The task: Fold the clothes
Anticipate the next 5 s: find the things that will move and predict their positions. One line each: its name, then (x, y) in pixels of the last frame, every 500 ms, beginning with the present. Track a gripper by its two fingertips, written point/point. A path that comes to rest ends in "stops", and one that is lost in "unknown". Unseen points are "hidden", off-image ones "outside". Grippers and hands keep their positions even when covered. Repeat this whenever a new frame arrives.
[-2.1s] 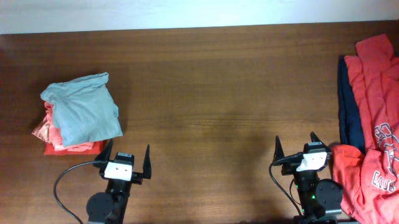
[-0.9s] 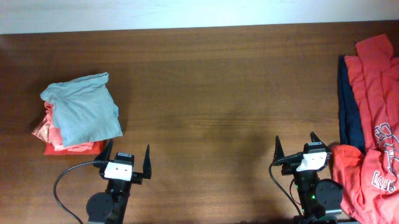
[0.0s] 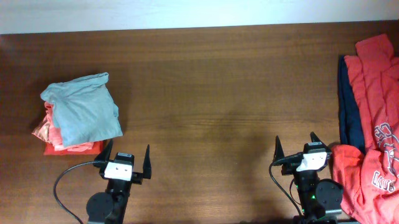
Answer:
red soccer T-shirt: (376, 131) (376, 131) (376, 131) (376, 131) (376, 131) (376, 131) (376, 131) (373, 131) (338, 126) (324, 127) (311, 129)
navy blue garment: (365, 115) (365, 115) (365, 115) (365, 115) (365, 115) (365, 115) (365, 115) (365, 115) (352, 117) (345, 121) (339, 125)
robot's left gripper: (112, 141)/(146, 146) (112, 141)/(146, 146) (112, 141)/(146, 146) (112, 142)/(146, 147) (111, 132)/(145, 137) (122, 127)/(154, 134) (123, 127)/(155, 134) (123, 125)/(155, 132) (123, 123)/(155, 130) (124, 122)/(156, 129) (151, 119)/(178, 128)
robot's right gripper: (278, 137)/(311, 133) (278, 137)/(311, 133) (277, 137)/(310, 133) (289, 137)/(323, 139) (299, 133)/(333, 140) (317, 139)/(347, 154) (330, 155)/(351, 169) (321, 152)/(321, 152) (239, 121)/(240, 121) (212, 124)/(233, 116) (270, 108)/(300, 109)

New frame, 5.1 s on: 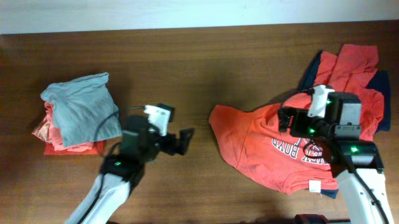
red soccer T-shirt: (307, 129) (303, 118) (297, 101) (291, 85) (256, 91) (253, 94) (259, 94) (250, 91) (235, 88) (228, 88) (228, 88)
navy blue garment: (337, 126) (334, 127) (329, 129) (325, 132) (322, 132) (322, 132) (341, 121) (351, 117) stops
robot's left gripper: (168, 121)/(193, 130) (204, 135)/(227, 141) (227, 137)/(227, 137) (218, 61)/(218, 61) (162, 81)/(162, 81) (158, 79)/(158, 79) (155, 81)/(155, 81) (143, 63)/(143, 63) (102, 44)/(121, 42) (177, 88)/(204, 96) (215, 117)/(238, 125)
robot's right gripper: (280, 112)/(310, 116) (288, 116)/(318, 123) (288, 118)/(318, 124) (290, 120)/(321, 128) (291, 126)/(319, 133) (291, 146)/(295, 147) (315, 134)/(320, 137) (343, 141)/(349, 148) stops

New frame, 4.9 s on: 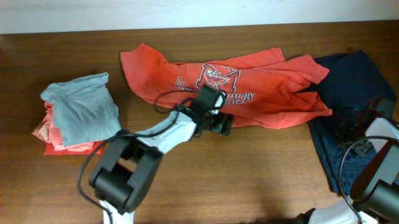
red soccer T-shirt: (228, 88) (228, 88) (228, 89) (215, 99) (203, 105) (193, 105) stops
navy blue garment: (353, 118) (353, 118) (353, 118) (353, 118) (351, 118) (347, 117) (345, 117) (344, 117) (363, 123) (377, 133) (376, 134)
robot's left gripper: (206, 116)/(230, 123) (225, 123)/(239, 129) (225, 131)/(225, 131) (157, 137)/(157, 137) (103, 129)/(103, 129) (118, 137)/(132, 132) (129, 128)/(144, 126) (136, 129)/(150, 127) (136, 129)/(150, 127) (136, 128)/(150, 126) (134, 132)/(155, 129)
robot's right gripper: (341, 141)/(348, 148) (340, 141)/(347, 148) (340, 141)/(347, 148) (340, 141)/(347, 147) (340, 141)/(347, 147) (336, 139)/(343, 144) (326, 100)/(336, 105) (313, 110)/(320, 113) (347, 111)/(354, 114) (355, 113)/(367, 120) (307, 104)/(323, 109)

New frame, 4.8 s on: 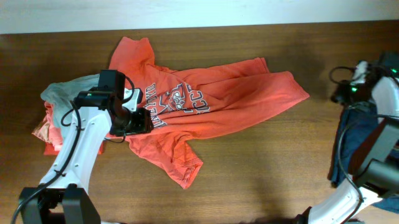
red soccer T-shirt: (191, 105) (191, 105) (191, 105) (189, 107) (188, 109) (188, 109) (193, 109) (217, 108) (227, 105) (221, 73) (217, 38)
robot's left gripper: (134, 129)/(152, 127) (134, 142)/(155, 139) (142, 152)/(155, 150) (146, 160)/(146, 160) (138, 156)/(138, 156) (138, 155)/(138, 155) (136, 130)/(136, 130) (112, 71)/(112, 71) (105, 63)/(105, 63) (136, 4)/(136, 4) outside
robot's right gripper: (329, 98)/(343, 104) (298, 105)/(316, 109) (298, 106)/(316, 110) (299, 102)/(317, 106) (295, 101)/(314, 105) (300, 99)/(302, 100) (307, 101)/(307, 101) (393, 68)/(393, 68) (387, 63)/(387, 63) (344, 39)/(344, 39) (366, 21)/(366, 21)

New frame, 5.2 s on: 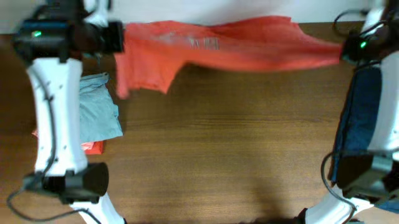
red soccer T-shirt: (215, 49) (222, 81) (231, 101) (230, 102) (228, 92) (227, 90) stops
robot's left gripper: (125, 43)/(125, 43) (147, 119)/(147, 119) (147, 160)/(147, 160) (146, 132)/(146, 132) (142, 106)/(142, 106) (141, 91)/(141, 91) (143, 94)/(143, 94) (136, 95)/(145, 94) (141, 121)/(156, 119) (154, 124)/(154, 124) (156, 88)/(156, 88)
robot's right gripper: (347, 55)/(348, 55) (327, 118)/(327, 118) (338, 138)/(338, 139) (334, 140)/(334, 141) (335, 105)/(335, 105) (319, 90)/(320, 90) (318, 89)/(319, 90) (316, 82)/(326, 85) (310, 99)/(318, 102) (307, 105)/(314, 107) (307, 105)/(314, 107)

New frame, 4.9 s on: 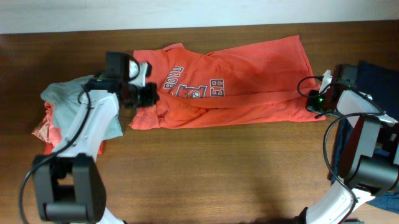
red soccer T-shirt: (227, 88) (227, 88) (227, 88) (227, 89) (227, 89) (228, 100) (229, 119) (229, 123) stops
robot's left gripper: (157, 95)/(157, 95) (144, 90)/(157, 88) (143, 101)/(153, 100) (147, 111)/(153, 111) (148, 118)/(153, 117) (141, 138)/(145, 137) (135, 158)/(137, 158) (131, 153)/(135, 151) (113, 92)/(130, 90) (131, 87)/(144, 85) (133, 79)/(145, 77)
robot's right gripper: (307, 105)/(314, 107) (307, 105)/(314, 107) (307, 105)/(314, 107) (308, 96)/(316, 98) (301, 104)/(308, 106) (306, 125)/(315, 128) (315, 147)/(324, 152) (318, 145)/(328, 150) (331, 116)/(344, 122) stops

